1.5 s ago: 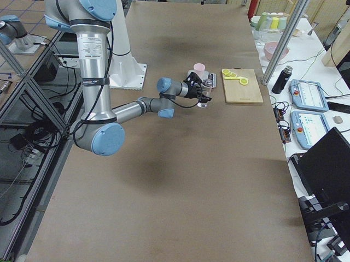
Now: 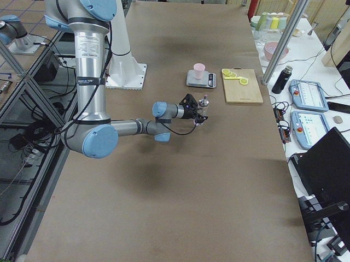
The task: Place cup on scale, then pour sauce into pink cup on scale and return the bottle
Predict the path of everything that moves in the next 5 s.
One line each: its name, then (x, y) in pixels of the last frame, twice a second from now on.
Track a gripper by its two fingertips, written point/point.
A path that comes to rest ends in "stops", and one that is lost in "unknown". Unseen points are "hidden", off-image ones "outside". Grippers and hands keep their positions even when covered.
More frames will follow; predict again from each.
robot's right gripper: (202, 111)/(207, 118) (201, 113)/(206, 120) (201, 113)/(206, 120) (200, 113)/(205, 120) (199, 112)/(205, 122) (198, 114)/(204, 124) (197, 115)/(203, 125) (194, 116)/(200, 127) (189, 121)/(196, 131) (183, 127)/(190, 138) (182, 134)/(189, 146)

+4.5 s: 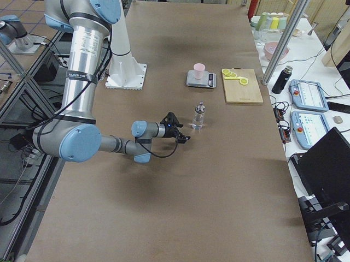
robot's left gripper: (204, 2)/(201, 6) (204, 2)/(201, 6) (204, 3)/(201, 7) (204, 2)/(202, 6) outside/(203, 4) outside/(203, 2) outside/(201, 0) outside/(198, 1) stops
robot's right gripper: (183, 127)/(190, 138) (182, 134)/(189, 146) (192, 142)/(199, 156) (211, 148)/(218, 163) (227, 147)/(235, 163) (232, 150)/(237, 168) (228, 165)/(233, 184) (223, 171)/(227, 190) (220, 172)/(223, 191) stops

